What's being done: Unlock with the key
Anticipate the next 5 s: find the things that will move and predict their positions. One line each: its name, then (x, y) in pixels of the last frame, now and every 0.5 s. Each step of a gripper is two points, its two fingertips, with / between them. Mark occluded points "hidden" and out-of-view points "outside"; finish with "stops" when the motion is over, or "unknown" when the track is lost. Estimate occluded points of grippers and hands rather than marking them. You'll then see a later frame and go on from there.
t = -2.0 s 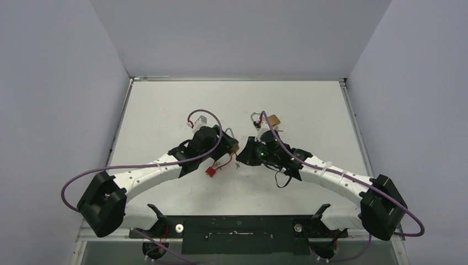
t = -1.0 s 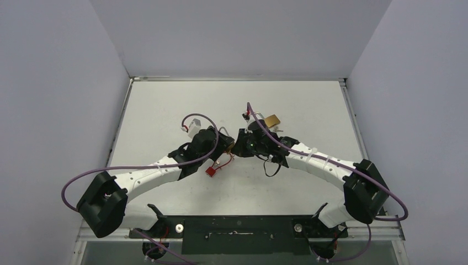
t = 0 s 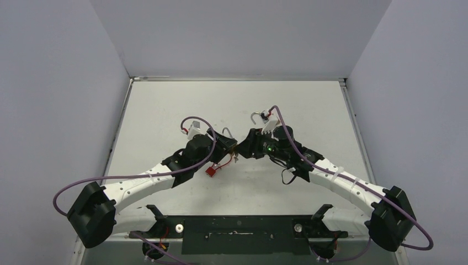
brass padlock with long shackle: (231, 143) (232, 143) (229, 143) (229, 137) (235, 130) (238, 136) (244, 148) (245, 152) (251, 156) (267, 161) (271, 160)
silver key bunch of brass padlock: (236, 157) (236, 157) (234, 156) (233, 151) (238, 149) (237, 159) (237, 169) (234, 172) (249, 174) (261, 176) (265, 174)
robot's left gripper: (229, 149)/(235, 141) (229, 149)/(235, 141) (228, 148)/(234, 140) (227, 143)/(233, 136) (234, 136)/(238, 131) (234, 140)/(241, 143) (240, 149)/(245, 156) (240, 151)/(245, 158) (231, 147)/(242, 156) (229, 150)/(242, 155) (226, 155)/(241, 157)
robot's right gripper: (234, 149)/(242, 147) (237, 154)/(242, 153) (236, 153)/(237, 153) (235, 148)/(236, 149) (241, 140)/(244, 142) (248, 133)/(259, 127) (245, 131)/(254, 128) (245, 132)/(246, 131) (248, 135)/(250, 135) (269, 145)/(270, 146) (274, 146)/(276, 147)

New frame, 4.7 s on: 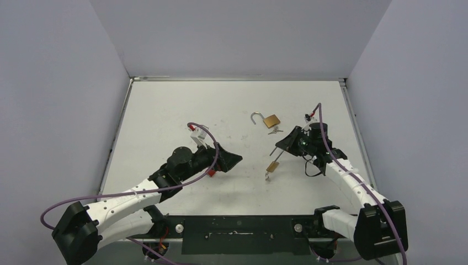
brass padlock with long shackle: (274, 163) (267, 157) (262, 152) (259, 150) (257, 150) hidden hidden (257, 150) (257, 150) (257, 150) hidden
red cable padlock: (218, 165) (218, 165) (218, 165) (218, 165) (218, 165) (211, 158) (202, 150) hidden hidden (196, 163) (211, 164)
silver key bunch of brass padlock: (267, 177) (263, 171) (260, 167) (260, 167) (260, 167) hidden hidden (260, 167) stops
small keys of red padlock: hidden hidden hidden hidden hidden hidden (218, 165) hidden hidden (224, 166) (237, 167)
robot's left gripper: (228, 153)/(242, 156) (224, 157)/(239, 159) (214, 162)/(232, 161) (203, 165)/(222, 166) (203, 169)/(220, 172) (207, 167)/(214, 168) (190, 163)/(197, 161) (179, 171)/(185, 168) (179, 171)/(186, 168) (188, 173)/(194, 170) (207, 173)/(216, 168)
robot's right gripper: (276, 144)/(278, 145) (269, 139)/(271, 140) (255, 129)/(263, 132) (249, 128)/(261, 128) (255, 132)/(268, 133) (252, 142)/(265, 142) (228, 165)/(238, 161) (216, 171)/(224, 167) (218, 165)/(220, 164) (231, 165)/(232, 165) (239, 165)/(240, 165)

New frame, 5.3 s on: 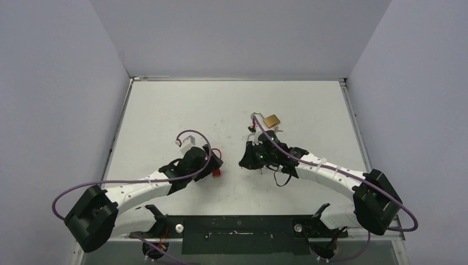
small keys of red padlock: (241, 167) (232, 168) (222, 172) (221, 172) (222, 173) (223, 167) (227, 153) (230, 145) (228, 145) stops
robot's left gripper: (206, 171)/(221, 162) (216, 171)/(222, 156) (223, 172)/(224, 159) (225, 170)/(225, 161) (225, 167)/(225, 165) (225, 161)/(225, 160) (229, 142)/(230, 141) (234, 131)/(235, 132) (230, 129)/(230, 130) stops
robot's right gripper: (240, 164)/(241, 164) (229, 171)/(230, 170) (222, 171)/(223, 170) (222, 172)/(223, 171) (222, 172)/(223, 171) (222, 173)/(224, 170) (224, 160)/(235, 149) (234, 141)/(240, 130) (227, 142)/(230, 135) (222, 144)/(224, 137) (223, 145)/(223, 144)

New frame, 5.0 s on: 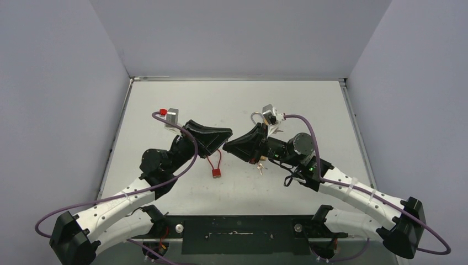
small keys of red padlock: (226, 143) (227, 143) (228, 140) (228, 135) (228, 133) (228, 133) (227, 132) (229, 136) (232, 141) (235, 155) (235, 163)
robot's left gripper: (231, 129)/(231, 130) (231, 131)/(231, 131) (221, 129)/(221, 129) (224, 132)/(223, 130) (225, 134)/(223, 130) (224, 133)/(223, 131) (224, 133)/(223, 132) (223, 134)/(223, 134) (224, 137)/(224, 138) (231, 154)/(231, 155) (232, 160)/(232, 161)
robot's right gripper: (223, 145)/(224, 144) (227, 147)/(227, 145) (228, 145)/(229, 143) (228, 138)/(228, 136) (228, 136)/(228, 135) (226, 136)/(227, 135) (226, 135)/(227, 134) (227, 137)/(228, 136) (235, 149)/(241, 135) (235, 153)/(237, 145) (235, 161)/(235, 155)

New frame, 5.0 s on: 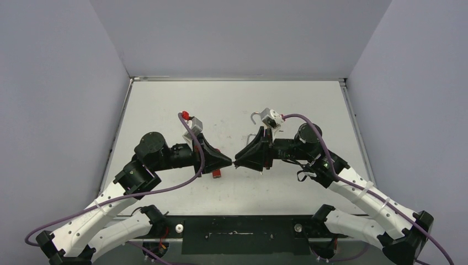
red cable padlock: (216, 165) (216, 165) (216, 165) (216, 165) (216, 165) (216, 165) (216, 165) (216, 165) (217, 165) (224, 164) (240, 162)
small keys of red padlock: (235, 164) (235, 166) (235, 166) (235, 164) (239, 164) (245, 169) (249, 180) (249, 181) (249, 181) (250, 181) (255, 179)
robot's left gripper: (232, 160)/(232, 161) (232, 161)/(232, 162) (231, 161)/(232, 162) (209, 138)/(224, 150) (190, 142)/(212, 141) (203, 168)/(221, 164) (203, 171)/(221, 167) (220, 156)/(229, 156) (216, 161)/(224, 161) (221, 159)/(222, 159) (244, 154)/(245, 155)
robot's right gripper: (234, 162)/(235, 156) (234, 166)/(234, 162) (234, 165)/(233, 163) (236, 160)/(236, 159) (239, 155)/(240, 154) (245, 166)/(246, 166) (250, 180)/(251, 180) (249, 180)/(250, 179) (249, 180)/(250, 179) (250, 180)/(250, 180) (256, 177)/(257, 177)

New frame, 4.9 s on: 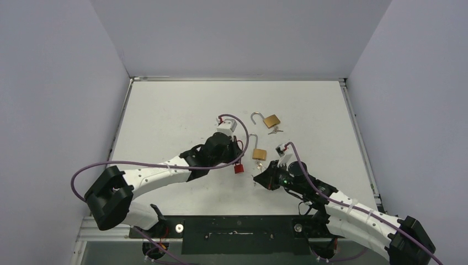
red cable padlock: (238, 160) (251, 180) (255, 187) (251, 187) (250, 187) (250, 187) (250, 187) hidden hidden hidden (221, 167)
small keys of red padlock: (254, 180) (268, 174) hidden hidden hidden (273, 173) hidden hidden (263, 174) (249, 180) (233, 187)
robot's left gripper: (241, 153)/(243, 153) (255, 173)/(256, 173) (259, 178)/(260, 178) (253, 181)/(253, 181) (242, 178)/(247, 177) (244, 178)/(257, 180) (237, 188)/(251, 193) (243, 192)/(248, 194) (221, 183)/(228, 183) (216, 173)/(222, 170) (220, 175)/(225, 170)
robot's right gripper: (254, 178)/(255, 178) (268, 171)/(270, 171) (275, 171)/(276, 171) (275, 172)/(277, 172) (274, 172)/(276, 172) (274, 169)/(275, 169) (276, 170)/(278, 171) (277, 171)/(279, 172) (268, 171)/(270, 171) (242, 181)/(242, 181) (232, 185)/(233, 185)

